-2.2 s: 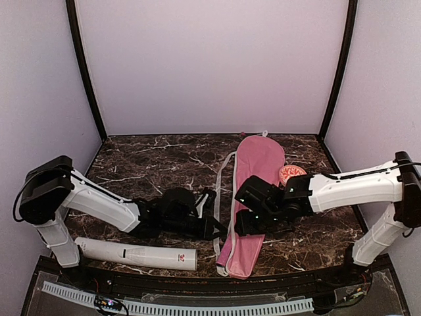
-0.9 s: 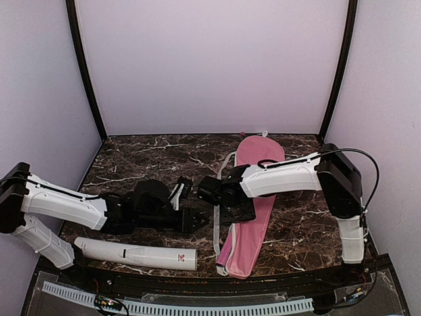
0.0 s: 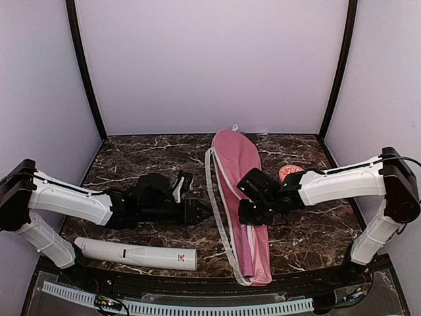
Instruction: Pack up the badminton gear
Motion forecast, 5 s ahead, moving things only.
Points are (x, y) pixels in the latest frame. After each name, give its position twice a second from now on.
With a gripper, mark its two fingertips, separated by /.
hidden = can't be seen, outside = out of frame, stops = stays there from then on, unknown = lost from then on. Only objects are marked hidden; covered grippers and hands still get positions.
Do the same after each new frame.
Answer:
pink racket bag: (242, 199) (237, 201) (232, 202) (229, 204) (227, 206) (225, 207) (225, 207) (225, 204) (229, 192) (219, 196) (209, 197)
pink-handled badminton racket: (240, 199) (237, 200) (233, 201) (230, 203) (228, 206) (225, 207) (225, 207) (225, 204) (229, 192) (221, 195) (211, 196)
robot's left gripper: (203, 215)/(212, 213) (215, 217)/(226, 214) (212, 224)/(224, 223) (220, 232)/(227, 231) (229, 229)/(229, 229) (228, 230)/(228, 230) (227, 230)/(227, 230) (226, 230)/(226, 230) (231, 213)/(232, 213) (218, 211)/(218, 212) (210, 213)/(211, 214)
robot's right gripper: (241, 219)/(244, 219) (239, 217)/(241, 218) (239, 216)/(241, 217) (239, 216)/(241, 217) (241, 217)/(247, 220) (239, 215)/(251, 218) (241, 253)/(248, 253) (230, 275)/(241, 273) (234, 264)/(240, 265) (240, 259)/(244, 261) (245, 249)/(248, 252)

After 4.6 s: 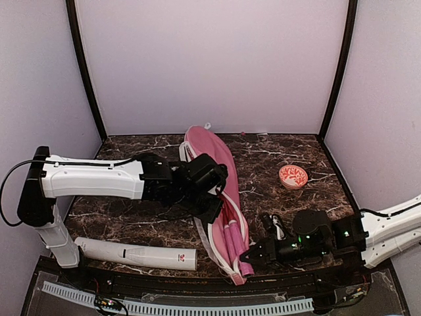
pink racket bag: (217, 197) (207, 197) (202, 201) (199, 203) (200, 206) (201, 207) (201, 207) (201, 206) (202, 204) stops
pink-handled badminton racket: (220, 196) (210, 196) (202, 200) (199, 203) (200, 206) (201, 207) (201, 207) (201, 206) (202, 204) stops
robot's left gripper: (215, 212)/(216, 212) (210, 216)/(210, 216) (205, 225)/(205, 226) (203, 226)/(203, 226) (204, 233)/(204, 233) (204, 233)/(205, 233) (205, 231)/(205, 231) (200, 226)/(213, 227) (205, 248)/(219, 249) (211, 267)/(225, 268) (209, 269)/(217, 269)
robot's right gripper: (241, 257)/(245, 259) (241, 249)/(245, 252) (218, 256)/(224, 257) (212, 261)/(219, 261) (207, 252)/(224, 249) (225, 259)/(238, 257) (225, 263)/(229, 263) (230, 258)/(230, 258) (229, 254)/(229, 254) (227, 253)/(227, 253) (230, 251)/(231, 251)

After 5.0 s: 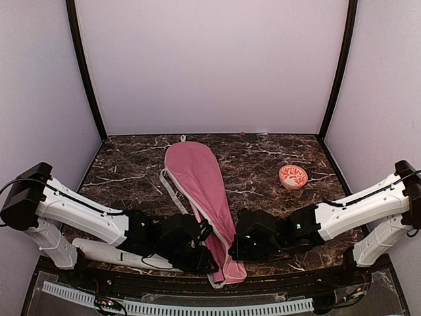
robot's left gripper: (209, 269)/(217, 270) (210, 265)/(215, 265) (213, 260)/(216, 260) (198, 246)/(204, 246) (192, 243)/(199, 244) (190, 240)/(197, 242) (184, 234)/(191, 240) (197, 244)/(205, 254) (214, 256)/(222, 271) (214, 260)/(223, 277) (216, 267)/(223, 279)
robot's right gripper: (230, 251)/(231, 251) (230, 252)/(230, 252) (221, 246)/(230, 245) (217, 255)/(222, 254) (223, 261)/(230, 259) (227, 260)/(235, 258) (234, 258)/(235, 258) (232, 251)/(233, 251) stops

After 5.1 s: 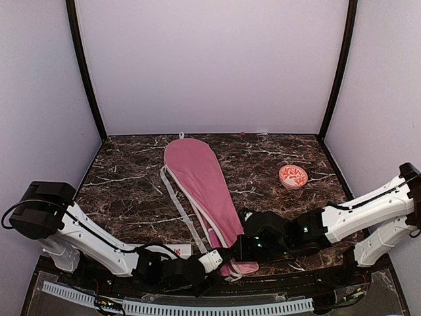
pink racket bag: (205, 197) (208, 196) (210, 195) (210, 193) (210, 191) stops
pink-handled badminton racket: (203, 197) (206, 196) (208, 195) hidden hidden hidden (210, 190) (210, 190) hidden hidden (210, 190)
robot's left gripper: (218, 268)/(224, 278) (221, 268)/(224, 271) (225, 265)/(227, 268) (229, 263)/(231, 266) (233, 258)/(236, 261) (239, 254)/(242, 257) (228, 253)/(234, 261) (229, 254)/(236, 261) (228, 255)/(235, 262) (228, 255)/(235, 262) (232, 255)/(237, 259)
robot's right gripper: (229, 251)/(230, 251) (229, 251)/(229, 251) (229, 251)/(229, 251) (230, 251)/(230, 251) (226, 253)/(226, 253) (233, 246)/(236, 246) (252, 251)/(262, 247) (246, 257)/(256, 249) (246, 260)/(255, 252) (251, 255)/(251, 255) (247, 254)/(248, 254)

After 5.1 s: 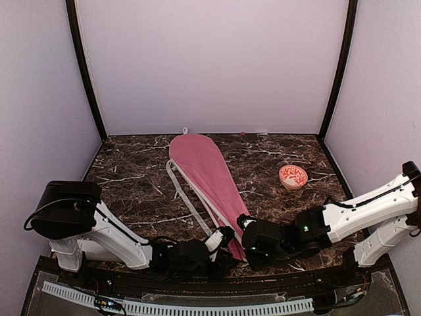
pink racket bag: (211, 190) (212, 189) (213, 188) (213, 188) (213, 188) (213, 188) (213, 188) (213, 188) (213, 188) (213, 188) (211, 181)
robot's left gripper: (231, 255)/(238, 261) (231, 256)/(239, 263) (234, 255)/(238, 259) (233, 253)/(237, 257) (233, 250)/(238, 254) (238, 251)/(243, 256) (230, 233)/(241, 242) (195, 201)/(209, 200) (183, 189)/(196, 182) (195, 191)/(205, 184) (208, 177)/(209, 177)
robot's right gripper: (247, 255)/(248, 255) (248, 254)/(249, 254) (247, 255)/(248, 255) (246, 256)/(246, 255) (246, 255)/(247, 255) (243, 256)/(244, 255) (246, 254)/(247, 254) (246, 252)/(246, 252) (243, 251)/(244, 251) (242, 250)/(243, 250) (236, 246)/(242, 244)

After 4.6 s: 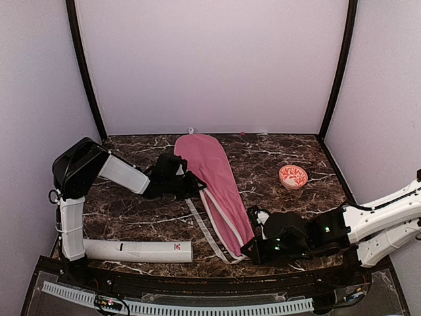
pink racket bag: (213, 188) (210, 178) (207, 160) (212, 179) (213, 205) (209, 226) (207, 234) stops
white shuttlecock tube: (132, 251) (132, 251) (125, 249) (114, 253) (110, 248) (111, 242) (110, 246) (109, 252) stops
robot's left gripper: (202, 189)/(206, 186) (212, 163)/(212, 162) (209, 138)/(209, 138) (214, 152)/(215, 152) (219, 191)/(219, 191) (220, 217)/(220, 218) (221, 219)/(222, 220) stops
robot's right gripper: (242, 249)/(243, 249) (230, 233)/(247, 230) (245, 199)/(266, 202) (266, 148)/(283, 154) (281, 143)/(291, 147) (272, 169)/(280, 171) (263, 171)/(277, 171) (259, 171)/(274, 167) (255, 175)/(269, 166) (252, 177)/(264, 168) (258, 165)/(260, 164)

